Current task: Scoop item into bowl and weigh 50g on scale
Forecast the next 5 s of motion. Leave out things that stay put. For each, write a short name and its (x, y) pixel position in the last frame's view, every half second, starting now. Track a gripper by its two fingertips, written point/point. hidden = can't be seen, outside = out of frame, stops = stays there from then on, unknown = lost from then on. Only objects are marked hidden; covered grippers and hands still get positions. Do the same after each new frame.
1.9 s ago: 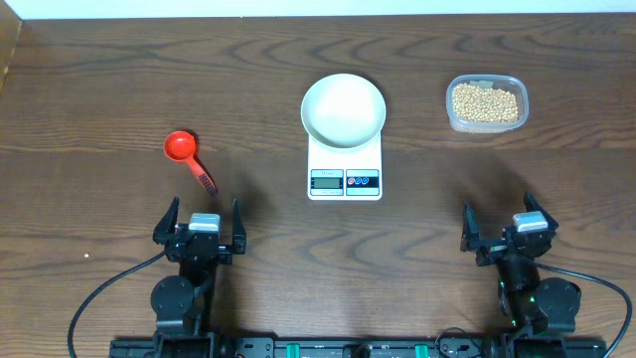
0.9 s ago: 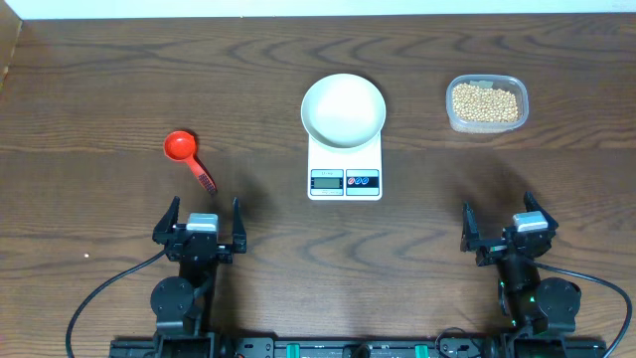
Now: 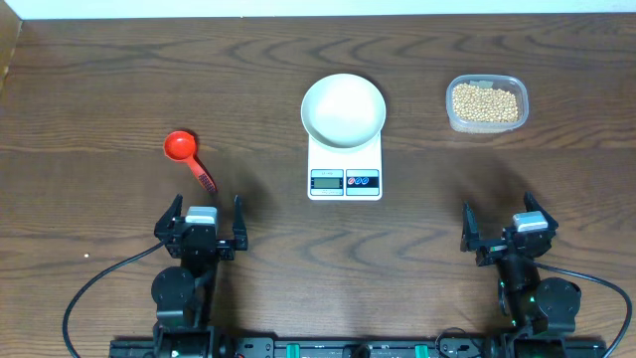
red measuring scoop: (187, 157) (187, 157) hidden (187, 157) (187, 157) (187, 157) (187, 157) (186, 156) (186, 152) (247, 137) (323, 119)
robot's left gripper: (182, 195)/(236, 199) (179, 180)/(234, 185) (195, 146)/(249, 157) (206, 109)/(255, 117) (201, 104)/(249, 109) (131, 116)/(172, 109) (139, 134)/(166, 128) (159, 151)/(173, 147) (164, 148)/(166, 148) (146, 90)/(147, 89) (297, 92)/(299, 90)

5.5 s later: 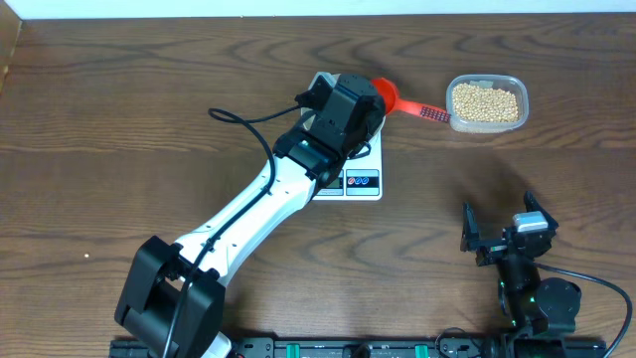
red measuring scoop: (399, 100) (392, 95) (387, 92) (385, 92) (384, 93) (383, 95) (379, 99) (384, 104) (388, 107) stops
robot's left gripper: (373, 106)/(374, 105) (367, 103)/(368, 102) (360, 99)/(360, 98) (356, 98)/(357, 97) (356, 98)/(357, 97) (355, 102)/(356, 101) (353, 107)/(353, 106) (360, 112)/(361, 111) (366, 115)/(367, 114) (367, 116)/(368, 115) (357, 131)/(378, 101)
robot's right gripper: (465, 203)/(521, 194) (454, 205)/(509, 185) (453, 181)/(506, 157) (468, 127)/(502, 97) (462, 131)/(473, 108) (438, 123)/(454, 112) (422, 109)/(449, 104) (417, 111)/(425, 108) (405, 115)/(409, 113) (407, 114)/(407, 114) (408, 111)/(408, 111)

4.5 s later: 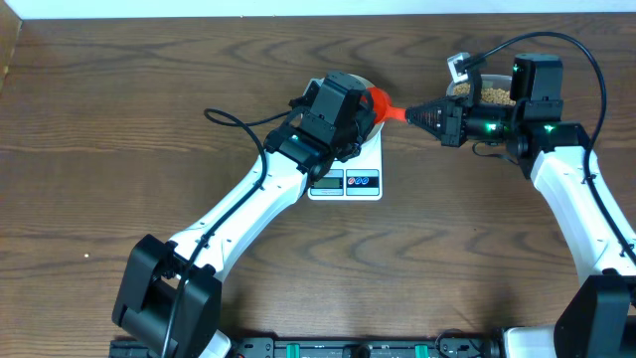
red measuring scoop: (388, 107) (391, 104) (421, 93) (436, 89) (460, 84) (476, 82) stops
robot's left gripper: (367, 116)/(368, 115) (357, 131)/(378, 101) (329, 122)/(364, 109) (334, 141)/(337, 142) (345, 177)/(347, 178) stops
robot's right gripper: (407, 114)/(407, 114) (408, 111)/(408, 111) (445, 99)/(445, 99) (454, 98)/(454, 98) (473, 94)/(473, 94) (498, 92)/(498, 92) stops

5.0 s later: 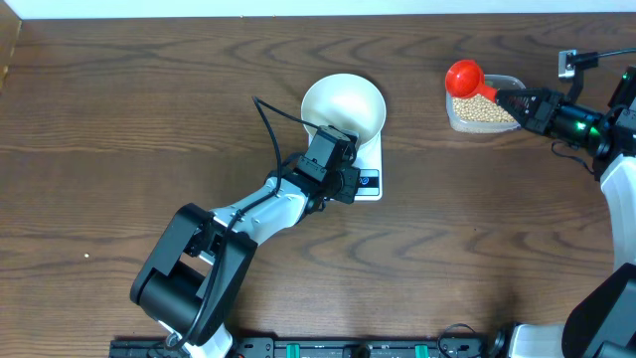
robot's left gripper: (349, 176)/(350, 177) (348, 176)/(350, 176) (345, 171)/(347, 171) (345, 171)/(347, 171) (349, 177)/(350, 178) (351, 178)/(352, 178) (351, 175)/(352, 175) (353, 178)/(354, 178) (354, 176)/(356, 176) (351, 176)/(353, 177) (336, 145)/(338, 145)

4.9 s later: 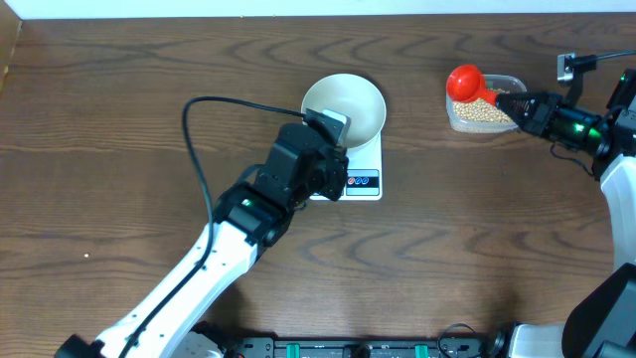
red measuring scoop: (477, 89) (483, 94) (486, 98) (487, 100) (486, 102) (486, 102) (486, 102) (488, 103) (491, 103) (498, 105) (506, 106)
robot's left gripper: (342, 149)/(344, 150) (334, 154)/(335, 155) (348, 180)/(349, 181) (353, 180)/(354, 181) (355, 178)/(356, 178) (353, 174)/(355, 175) (353, 172)/(354, 172) (353, 144)/(354, 144) (282, 120)/(284, 120) (283, 140)/(285, 141) (289, 177)/(291, 178)
robot's right gripper: (497, 100)/(497, 100) (502, 105)/(502, 105) (503, 106)/(503, 106) (502, 108)/(502, 108) (502, 109)/(502, 109) (502, 109)/(502, 109) (502, 110)/(502, 110) (502, 110)/(502, 110) (507, 110)/(507, 110) (515, 111)/(515, 111) (519, 112)/(519, 112)

